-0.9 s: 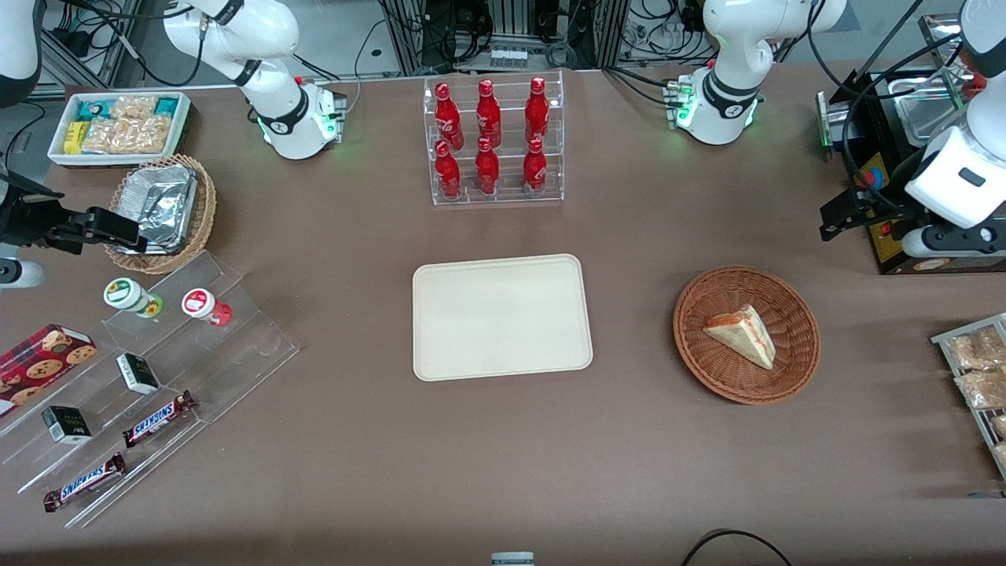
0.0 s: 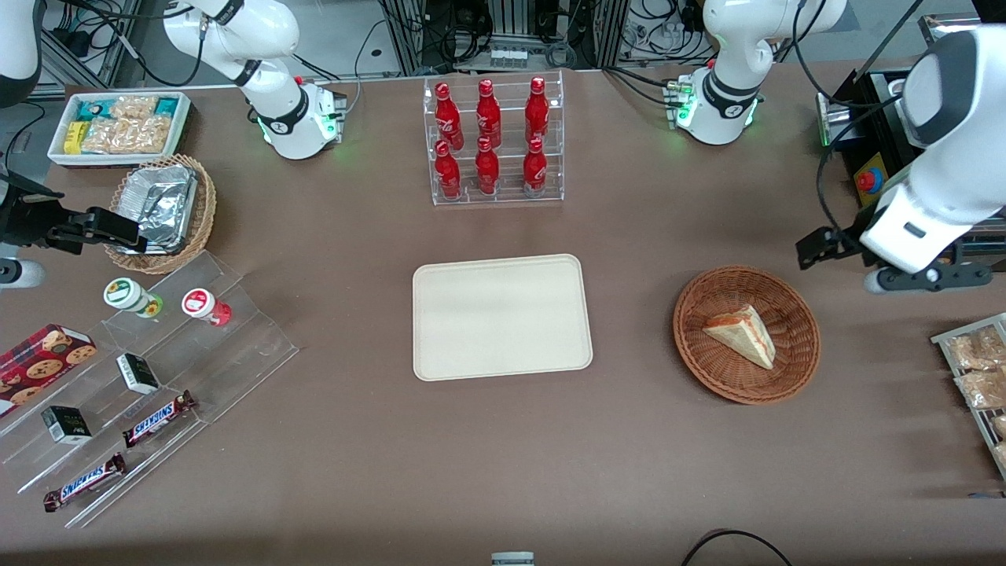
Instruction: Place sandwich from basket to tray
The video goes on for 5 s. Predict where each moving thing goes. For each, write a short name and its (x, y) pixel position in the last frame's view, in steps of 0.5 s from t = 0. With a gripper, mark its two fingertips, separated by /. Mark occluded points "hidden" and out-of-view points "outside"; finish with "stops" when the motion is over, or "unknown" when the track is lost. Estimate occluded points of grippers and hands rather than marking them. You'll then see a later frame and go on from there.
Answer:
triangular sandwich: (744, 335) (744, 335) (744, 335) (744, 335) (744, 335) (744, 339) (742, 340) (651, 331) (541, 326) (495, 314) (491, 310)
gripper: (804, 265)/(862, 261) (779, 306)/(821, 286) (759, 326)/(788, 298) (741, 334)/(767, 305) (731, 335)/(757, 307) (734, 333)/(746, 319) (744, 330)/(751, 324) (643, 305)/(651, 301) (532, 297)/(540, 296) (489, 291)/(496, 291) (488, 292)/(495, 292)

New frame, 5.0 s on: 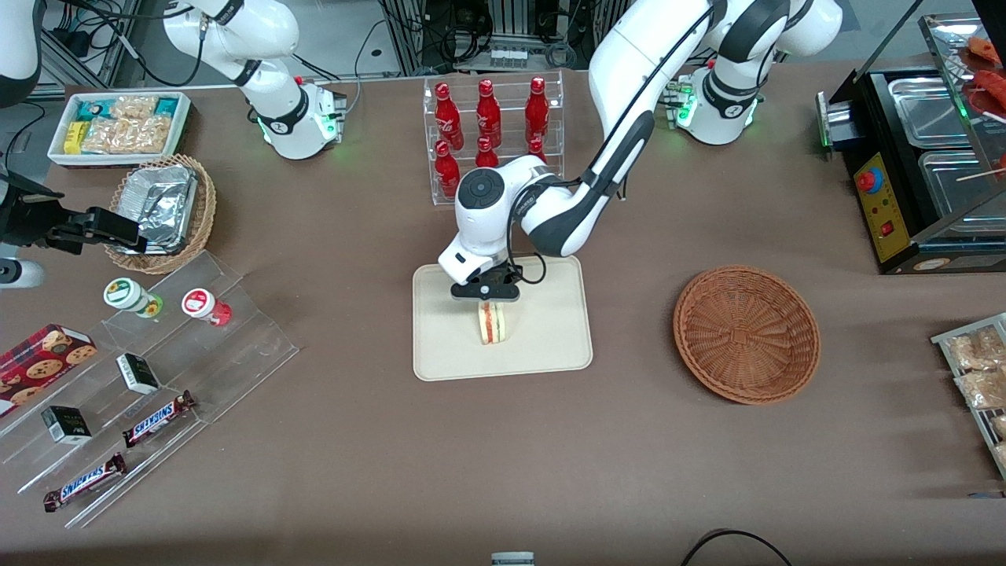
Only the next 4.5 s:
gripper: (488, 292)/(496, 292) (474, 293)/(503, 294) (481, 286)/(528, 283) (567, 284)/(620, 269) (651, 279)/(709, 265) (733, 248)/(795, 240) (790, 230)/(853, 225) (800, 228)/(865, 230) (815, 230)/(879, 230) (825, 232)/(890, 230)

